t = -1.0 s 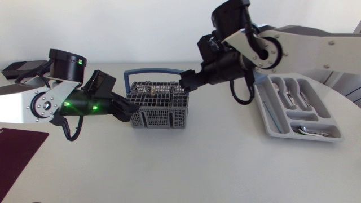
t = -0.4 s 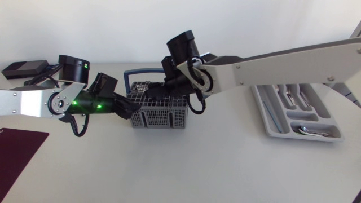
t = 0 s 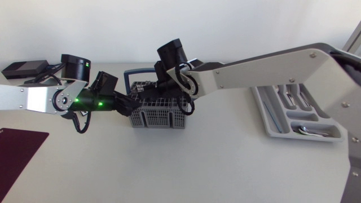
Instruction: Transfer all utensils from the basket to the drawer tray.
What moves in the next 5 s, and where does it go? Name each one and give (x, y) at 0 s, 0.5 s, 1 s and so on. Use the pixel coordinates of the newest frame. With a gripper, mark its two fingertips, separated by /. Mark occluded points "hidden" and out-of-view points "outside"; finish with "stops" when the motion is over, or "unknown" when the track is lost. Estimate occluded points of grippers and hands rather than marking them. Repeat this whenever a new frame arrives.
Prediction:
small metal spoon: hidden hidden hidden hidden (151, 70) (170, 71) (257, 97) (302, 115) (307, 123) (311, 130) (312, 132)
robot's left gripper: (133, 99)/(142, 104) (132, 98)/(141, 103) (132, 98)/(142, 103) (133, 98)/(142, 104) (134, 99)/(143, 105) (127, 96)/(137, 102) (123, 97)/(134, 105) (122, 99)/(134, 107) (122, 99)/(134, 108) (118, 100)/(131, 109) (100, 97)/(118, 109)
robot's right gripper: (147, 94)/(159, 91) (145, 95)/(150, 94) (148, 94)/(149, 94) (146, 87)/(147, 87) (143, 70)/(143, 70) (156, 56)/(157, 56) (253, 88)/(254, 88) (311, 109)/(312, 109) (315, 121)/(316, 121) (297, 124)/(317, 114) (254, 109)/(278, 95)

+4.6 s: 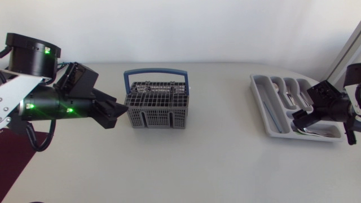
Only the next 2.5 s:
robot's left gripper: (116, 99)/(129, 109) (96, 96)/(116, 109) (74, 101)/(99, 112) (54, 109)/(83, 117) (50, 120)/(80, 125) (46, 123)/(76, 125)
robot's right gripper: (292, 117)/(314, 107) (249, 109)/(273, 95) (247, 103)/(274, 91) (269, 107)/(303, 96) (280, 117)/(315, 111) (284, 125)/(316, 124)

